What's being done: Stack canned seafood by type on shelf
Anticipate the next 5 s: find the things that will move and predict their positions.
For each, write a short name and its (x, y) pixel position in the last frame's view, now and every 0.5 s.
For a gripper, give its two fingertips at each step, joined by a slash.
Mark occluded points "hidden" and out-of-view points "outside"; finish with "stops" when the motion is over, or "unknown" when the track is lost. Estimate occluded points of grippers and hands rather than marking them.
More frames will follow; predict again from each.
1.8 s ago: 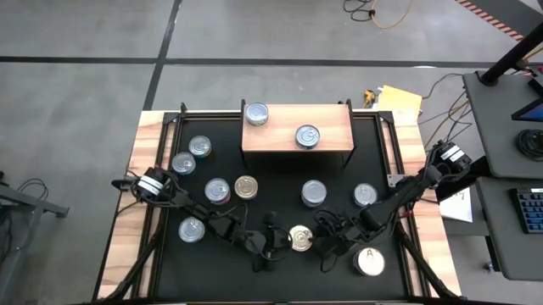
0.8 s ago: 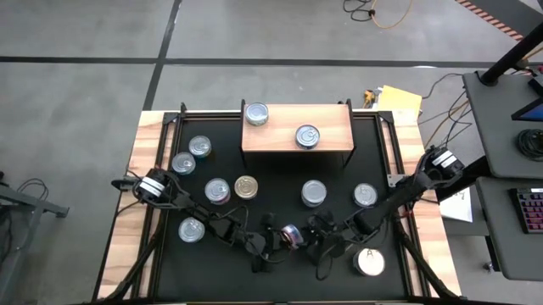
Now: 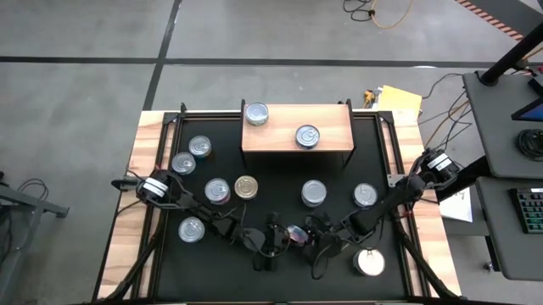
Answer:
gold-lidded can with blue label: (297, 236) (300, 225) (303, 215) (306, 192) (309, 129) (311, 104) (322, 105) (324, 108) (318, 110) stops
left gripper: (292, 225)/(290, 247) (286, 224)/(282, 247) (279, 224)/(274, 247) (271, 220)/(265, 242) (258, 209)/(254, 225) (260, 207)/(256, 222) (260, 205)/(256, 221) stops
right gripper: (296, 243)/(300, 227) (299, 232)/(304, 217) (303, 221)/(308, 206) (307, 198)/(311, 185) (311, 134)/(314, 124) (311, 106)/(317, 102) (321, 110)/(323, 100) (323, 113)/(322, 101) (320, 116)/(318, 104) stops

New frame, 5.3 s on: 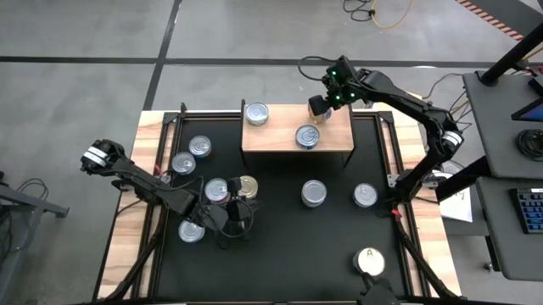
gold-lidded can with blue label: (320, 112) (324, 112) (325, 112) (323, 112) (323, 114) (323, 115) (327, 114) (324, 109) (317, 111) (312, 151) (307, 175)
left gripper: (263, 202)/(258, 219) (263, 202)/(258, 219) (263, 202)/(258, 219) (263, 202)/(258, 219) (263, 202)/(258, 219) (263, 202)/(258, 219) (263, 202)/(258, 219) (266, 209)/(258, 221) (269, 215)/(261, 223) (272, 202)/(270, 210) (276, 181)/(279, 198)
right gripper: (322, 117)/(320, 105) (326, 117)/(324, 105) (327, 117)/(325, 105) (326, 117)/(323, 105) (325, 118)/(323, 106) (326, 118)/(323, 107) (329, 118)/(327, 107) (325, 111)/(327, 104) (319, 110)/(324, 109) (322, 154)/(320, 141) (316, 178)/(314, 165)

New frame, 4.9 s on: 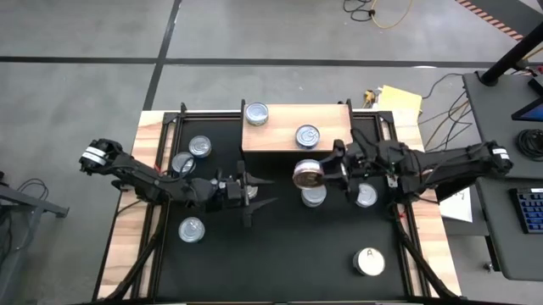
gold-lidded can with blue label: (308, 175) (306, 177) (303, 180) (302, 183) (302, 183) (302, 186) (294, 186) (289, 185) (286, 183) stops
left gripper: (275, 182)/(278, 198) (283, 177)/(284, 196) (290, 172)/(290, 193) (299, 170)/(298, 191) (302, 172)/(301, 190) (303, 177)/(302, 191) (293, 176)/(292, 190) (285, 178)/(286, 186) (281, 178)/(283, 182) stops
right gripper: (316, 178)/(315, 164) (313, 181)/(312, 166) (310, 184)/(310, 169) (309, 187)/(308, 171) (309, 187)/(308, 171) (308, 189)/(306, 171) (319, 195)/(312, 175) (307, 196)/(304, 197) (294, 193)/(297, 205) (289, 186)/(293, 196) (288, 182)/(291, 190)

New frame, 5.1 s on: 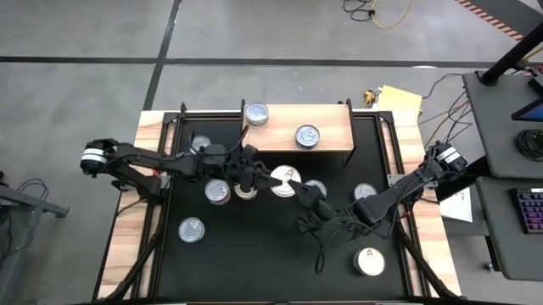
gold-lidded can with blue label: (285, 181) (298, 164) (312, 146) (325, 129) (332, 132) (335, 135) (335, 138) (333, 141) (335, 140) (336, 136) (336, 134)
left gripper: (280, 179)/(283, 183) (279, 183)/(281, 191) (278, 187)/(279, 200) (277, 191)/(277, 208) (269, 188)/(268, 208) (265, 189)/(263, 211) (265, 191)/(261, 213) (265, 191)/(261, 213) (267, 192)/(264, 215) (268, 193)/(265, 215) (266, 188)/(265, 209)
right gripper: (288, 181)/(291, 189) (301, 163)/(301, 172) (314, 145)/(311, 154) (327, 127)/(322, 137) (335, 131)/(328, 140) (340, 134)/(331, 143) (340, 137)/(330, 145) (339, 140)/(329, 147) (341, 139)/(329, 149) (341, 137)/(332, 147) (340, 138)/(334, 144)

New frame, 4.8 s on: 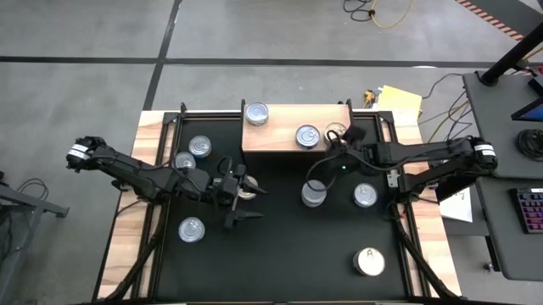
gold-lidded can with blue label: (336, 134) (336, 133) (336, 132) (334, 129) (333, 125) (334, 121) (336, 117) stops
left gripper: (268, 193)/(265, 215) (263, 179)/(265, 201) (259, 168)/(265, 189) (259, 168)/(265, 189) (259, 168)/(265, 189) (259, 168)/(265, 189) (259, 168)/(265, 189) (267, 182)/(269, 204) (274, 188)/(274, 211) (277, 185)/(277, 208) (278, 181)/(280, 203)
right gripper: (340, 139)/(334, 146) (339, 137)/(334, 142) (337, 135)/(334, 139) (335, 131)/(333, 135) (333, 128)/(331, 131) (334, 124)/(332, 128) (336, 121)/(333, 125) (329, 142)/(328, 145) (324, 157)/(322, 161) (328, 142)/(326, 146) (333, 127)/(331, 130)

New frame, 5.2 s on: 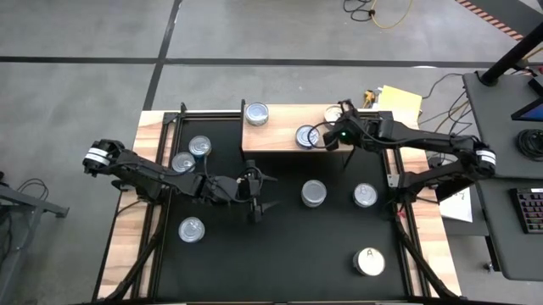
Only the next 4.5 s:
left gripper: (278, 180)/(280, 202) (278, 180)/(280, 202) (279, 181)/(281, 203) (281, 188)/(282, 207) (284, 197)/(286, 210) (288, 207)/(290, 213) (290, 211)/(292, 213) (289, 208)/(292, 211) (289, 204)/(292, 207) (289, 202)/(292, 204)
right gripper: (333, 125)/(332, 129) (332, 123)/(330, 127) (327, 137)/(326, 140) (321, 164)/(318, 170) (321, 176)/(317, 190) (321, 189)/(316, 210) (320, 197)/(316, 223) (320, 199)/(321, 221) (322, 197)/(323, 202) (322, 194)/(323, 198)

